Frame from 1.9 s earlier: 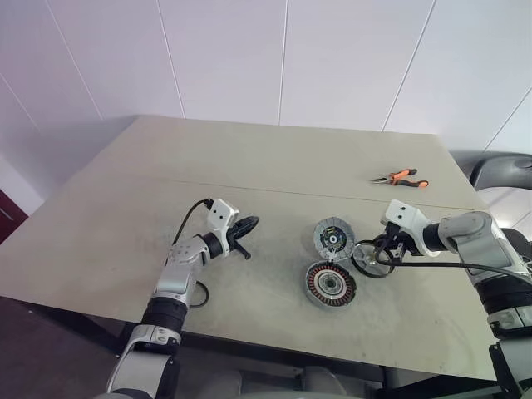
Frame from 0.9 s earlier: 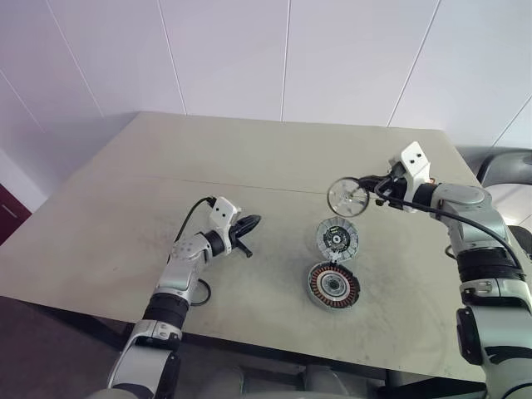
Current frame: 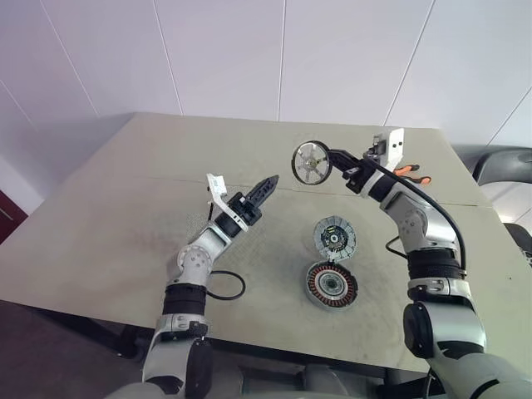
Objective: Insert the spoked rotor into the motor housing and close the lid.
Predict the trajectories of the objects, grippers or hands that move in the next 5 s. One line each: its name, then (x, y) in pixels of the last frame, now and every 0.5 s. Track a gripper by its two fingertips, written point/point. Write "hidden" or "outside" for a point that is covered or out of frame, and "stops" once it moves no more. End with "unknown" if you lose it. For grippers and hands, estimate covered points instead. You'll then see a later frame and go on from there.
spoked rotor: (312, 163) (307, 164) (301, 166) (298, 166) (296, 165) (296, 166) (297, 170) (296, 189) (299, 201) (314, 191) (342, 233)
left gripper: (278, 175)/(277, 179) (282, 162)/(284, 177) (269, 151)/(279, 175) (277, 154)/(283, 169) (298, 164)/(295, 167) (284, 164)/(283, 169) (284, 167)/(283, 170) (288, 188)/(285, 188) (295, 203)/(291, 199) (307, 196)/(308, 201) (332, 235)/(331, 241)
right gripper: (327, 155)/(327, 150) (321, 155)/(323, 150) (315, 156)/(317, 152) (311, 156)/(314, 152) (310, 155)/(313, 151) (309, 155)/(312, 151) (307, 157)/(313, 151) (328, 141)/(337, 137) (350, 125)/(364, 121) (359, 123)/(373, 119) (363, 131)/(378, 126)

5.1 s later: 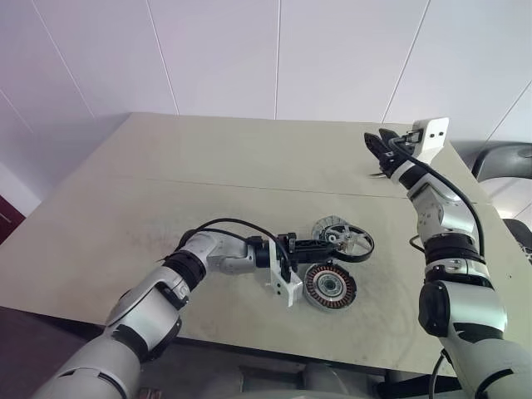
spoked rotor: (348, 244) (345, 265) (339, 275) (337, 277) (333, 277) (333, 275) (331, 280) (329, 282) stops
round motor lid with circuit board: (332, 238) (332, 238) (332, 238) (332, 237) (332, 236) (332, 236) (332, 236) (338, 240) (343, 243) (347, 246) (350, 247)
left gripper: (338, 245)/(337, 251) (336, 265)/(333, 272) (331, 274)/(328, 281) (330, 277)/(327, 283) (326, 277)/(323, 283) (325, 275)/(322, 282) (330, 265)/(320, 284) (314, 241)/(300, 257) (288, 206)/(270, 213) (262, 171)/(240, 169) (254, 161)/(232, 159)
right gripper: (364, 133)/(379, 128) (375, 139)/(390, 135) (385, 144)/(401, 140) (397, 140)/(414, 137) (398, 140)/(415, 136) (399, 140)/(415, 138) (400, 139)/(417, 136) (386, 164)/(400, 160) (363, 205)/(371, 202) (339, 247)/(342, 244) (331, 267)/(333, 263)

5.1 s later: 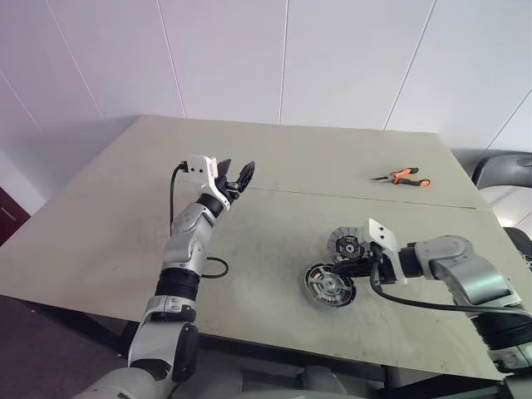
spoked rotor: (330, 285) (331, 288) (333, 291) (333, 290) (332, 289) (330, 285) (325, 266) (311, 239) stops
round motor housing: (329, 287) (330, 290) (333, 293) (332, 292) (331, 291) (329, 287) (324, 269) (310, 242) stops
round motor lid with circuit board: (350, 248) (350, 248) (353, 249) (353, 249) (352, 249) (359, 252) (369, 254) (358, 242) (358, 242) (359, 240) (352, 231)
left gripper: (254, 160)/(231, 159) (257, 164)/(234, 162) (258, 173)/(236, 169) (259, 177)/(237, 172) (257, 179)/(235, 173) (257, 180)/(235, 174) (256, 180)/(234, 174) (256, 180)/(234, 174) (255, 180)/(233, 174) (252, 181)/(231, 174) (263, 190)/(242, 181)
right gripper: (330, 269)/(332, 266) (324, 279)/(326, 276) (330, 267)/(332, 263) (346, 290)/(346, 286) (353, 305)/(352, 300) (349, 304)/(348, 299) (334, 288)/(334, 283) (314, 259)/(314, 254) (320, 250)/(320, 246) (328, 195)/(329, 191) (332, 224)/(333, 220)

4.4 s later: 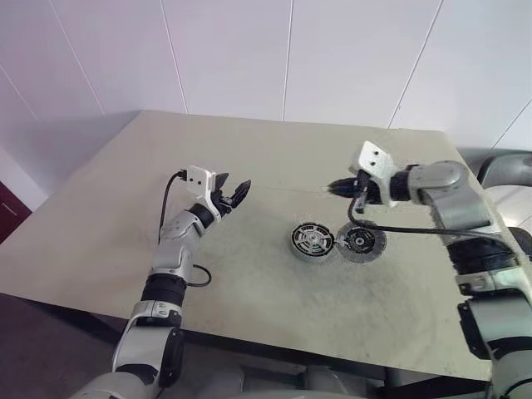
round motor lid with circuit board: (361, 242) (354, 233) (347, 224) (336, 216) (330, 210) (319, 221) (314, 227) stops
left gripper: (250, 180)/(229, 173) (261, 188)/(239, 180) (271, 197)/(250, 186) (274, 200)/(255, 189) (276, 203)/(257, 191) (277, 204)/(258, 192) (277, 205)/(258, 193) (277, 205)/(258, 194) (277, 204)/(258, 193) stops
right gripper: (327, 190)/(328, 185) (331, 218)/(332, 214) (335, 247)/(337, 244) (331, 228)/(332, 224) (328, 208)/(330, 204) (318, 221)/(320, 217) (306, 219)/(308, 215) (296, 224)/(307, 208) (294, 234)/(308, 212) (298, 232)/(311, 213) (303, 230)/(314, 214)

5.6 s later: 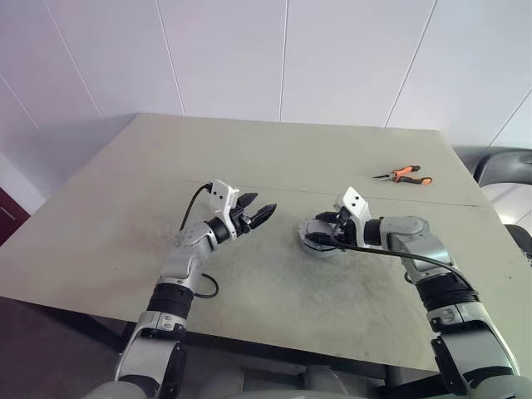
round motor housing: (319, 239) (321, 239) (319, 239) (319, 239) (322, 241) (327, 243) (334, 243) (336, 242) (315, 244) stops
round motor lid with circuit board: (319, 234) (322, 235) (320, 235) (320, 234) (323, 236) (327, 238) (335, 238) (337, 237) (318, 230) stops
left gripper: (277, 204)/(258, 194) (278, 205)/(258, 195) (278, 206)/(258, 195) (278, 207)/(259, 195) (278, 207)/(259, 196) (298, 220)/(283, 209) (316, 219)/(312, 217) (316, 225)/(313, 224) (321, 219)/(318, 217) (323, 219)/(320, 217) (306, 203)/(303, 202)
right gripper: (305, 236)/(315, 216) (310, 239)/(318, 219) (307, 238)/(316, 218) (307, 239)/(316, 218) (311, 241)/(320, 219) (315, 243)/(322, 222) (321, 241)/(331, 222) (324, 239)/(334, 221) (300, 236)/(316, 214) (300, 236)/(318, 215) (304, 238)/(314, 217)

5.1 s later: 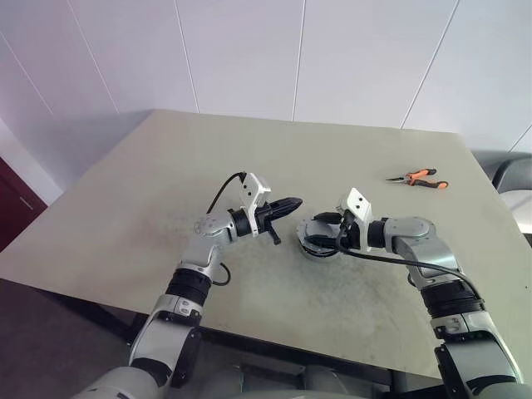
round motor housing: (319, 244) (321, 244) (320, 244) (319, 243) (322, 243) (325, 244) (325, 244) (328, 244) (340, 243) (344, 240) (339, 239)
round motor lid with circuit board: (318, 234) (321, 238) (321, 239) (319, 238) (322, 238) (326, 239) (326, 239) (329, 239) (341, 238) (346, 235) (340, 233)
left gripper: (303, 200)/(299, 199) (300, 201)/(297, 200) (299, 201)/(297, 200) (301, 202)/(298, 201) (302, 204)/(298, 202) (304, 211)/(300, 210) (309, 224)/(306, 222) (315, 235)/(311, 233) (314, 246)/(311, 243) (318, 232)/(315, 230) (322, 221)/(318, 219)
right gripper: (304, 239)/(313, 218) (310, 243)/(317, 221) (308, 244)/(317, 222) (306, 242)/(315, 220) (310, 242)/(319, 220) (313, 244)/(322, 222) (314, 244)/(322, 222) (317, 243)/(326, 221) (330, 241)/(342, 218) (329, 237)/(343, 216) (304, 234)/(318, 213)

